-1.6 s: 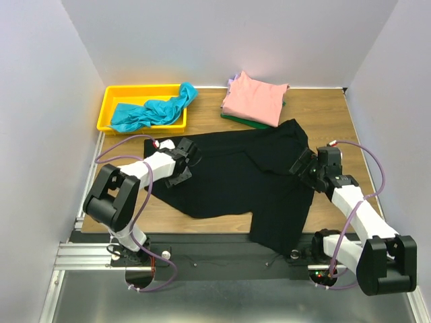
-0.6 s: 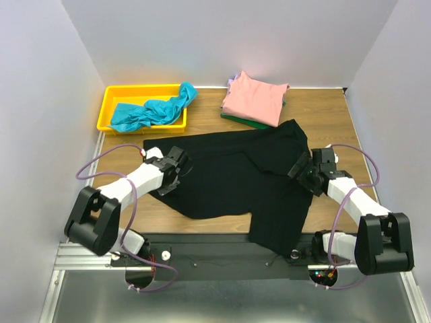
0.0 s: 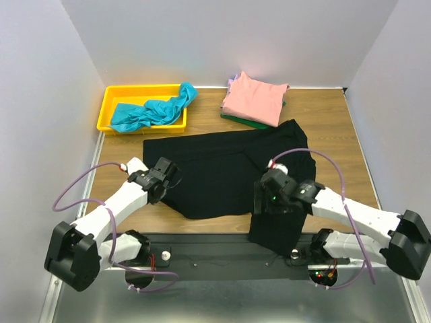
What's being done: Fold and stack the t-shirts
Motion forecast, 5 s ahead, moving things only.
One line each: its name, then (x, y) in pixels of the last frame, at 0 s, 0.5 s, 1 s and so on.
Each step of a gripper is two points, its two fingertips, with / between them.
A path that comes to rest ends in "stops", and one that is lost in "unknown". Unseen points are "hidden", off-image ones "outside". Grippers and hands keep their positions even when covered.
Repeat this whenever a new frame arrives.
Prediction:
black t-shirt: (241, 177) (241, 177) (241, 177) (240, 176) (234, 169) (230, 161) (227, 159) (225, 157) (225, 157) (224, 157) (222, 155)
robot's left gripper: (156, 194)/(156, 194) (154, 193)/(154, 193) (154, 193)/(154, 193) (153, 192)/(153, 192) (151, 188)/(151, 188) (141, 179)/(141, 179) (140, 173)/(140, 173) (137, 178)/(144, 165) (133, 171)/(145, 152) (137, 174)/(150, 156) (137, 174)/(151, 156)
robot's right gripper: (254, 209)/(276, 208) (263, 247)/(283, 240) (273, 252)/(282, 249) (276, 233)/(276, 233) (278, 187)/(278, 187) (279, 151)/(279, 151) (278, 135)/(278, 135) (267, 129)/(268, 129) (255, 128)/(275, 126) (239, 141)/(257, 142) (228, 121)/(246, 124)

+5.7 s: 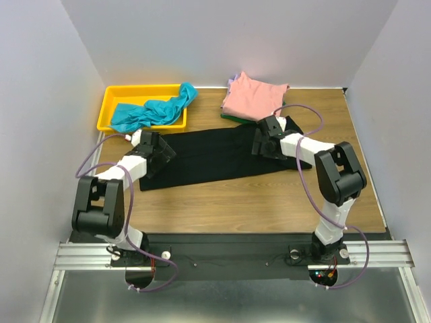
black t-shirt: (224, 154) (242, 167) (256, 173) (261, 169) (261, 169) (261, 169) (261, 174) (261, 178) (266, 177) (271, 173) (273, 171)
robot's left gripper: (157, 170)/(172, 156) (174, 189)/(191, 177) (210, 208)/(229, 203) (228, 223)/(249, 224) (175, 191)/(194, 179) (179, 189)/(192, 182) (190, 188)/(190, 188) (180, 198)/(180, 198) (207, 176)/(207, 176) (236, 155)/(236, 155) (244, 149)/(244, 149)
robot's right gripper: (258, 153)/(278, 156) (280, 168)/(300, 176) (294, 149)/(314, 154) (295, 141)/(316, 143) (229, 183)/(249, 172) (215, 238)/(229, 221) (221, 231)/(222, 231) (218, 243)/(219, 242) (241, 218)/(242, 217) (264, 196)/(264, 196) (278, 191)/(278, 191)

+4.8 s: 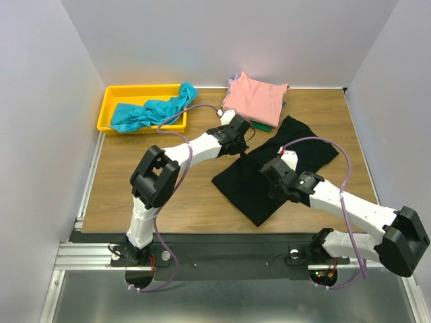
black t-shirt: (273, 171) (273, 171) (273, 171) (273, 171) (265, 178) (250, 192) (241, 187) (248, 172) (255, 165) (262, 160) (269, 156)
robot's left gripper: (243, 148)/(243, 148) (238, 150)/(254, 146) (217, 159)/(238, 154) (214, 179)/(229, 175) (224, 174)/(224, 174) (194, 202)/(194, 202) (183, 188)/(183, 188) (211, 145)/(211, 145) (236, 129)/(236, 129) (252, 128)/(252, 128) (250, 128)/(270, 122)
robot's right gripper: (274, 191)/(275, 191) (274, 188)/(292, 191) (271, 183)/(293, 187) (245, 220)/(265, 212) (250, 223)/(258, 219) (234, 247)/(235, 246) (227, 238)/(228, 237) (253, 195)/(254, 194) (278, 175)/(279, 175) (291, 166)/(293, 166) (293, 154)/(309, 161)

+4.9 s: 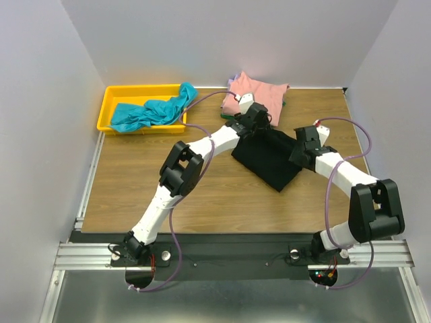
black t-shirt: (269, 156) (269, 156) (267, 158) (243, 183) (235, 192) (235, 192) (235, 191) (233, 182) (231, 173) (229, 169) (227, 169)
robot's left gripper: (252, 128)/(268, 123) (248, 131)/(269, 125) (243, 148)/(262, 142) (212, 191)/(231, 184) (191, 185)/(211, 176) (198, 170)/(215, 164) (212, 171)/(212, 171) (210, 159)/(210, 159) (202, 149)/(202, 149) (186, 144)/(205, 134) (163, 170)/(180, 156)
robot's right gripper: (296, 158)/(307, 163) (280, 140)/(300, 148) (255, 172)/(274, 174) (237, 202)/(255, 196) (239, 179)/(259, 177) (263, 172)/(280, 177) (266, 177)/(266, 177) (265, 166)/(265, 166) (262, 150)/(264, 151) (249, 146)/(268, 149) (245, 172)/(262, 173)

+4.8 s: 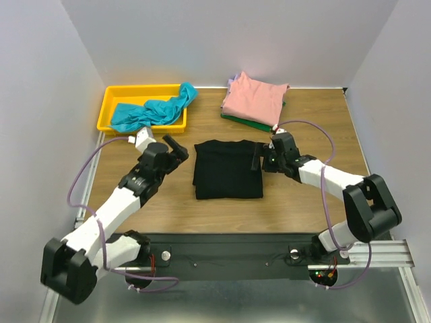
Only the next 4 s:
black t-shirt: (228, 169) (226, 168) (222, 150) (219, 128) (232, 90) (246, 91) (254, 94) stops
robot's left gripper: (168, 162)/(185, 149) (159, 175)/(175, 159) (152, 176)/(169, 160) (148, 173)/(164, 155) (148, 172)/(164, 154) (148, 169)/(164, 152) (151, 168)/(167, 151) (149, 168)/(166, 151) (145, 170)/(162, 153)
robot's right gripper: (247, 166)/(265, 167) (243, 169)/(246, 169) (236, 142)/(237, 142) (231, 110)/(233, 109) (241, 71)/(243, 71) (261, 71)/(263, 71) (272, 87)/(290, 92) (279, 91)/(300, 96) (276, 124)/(295, 131)

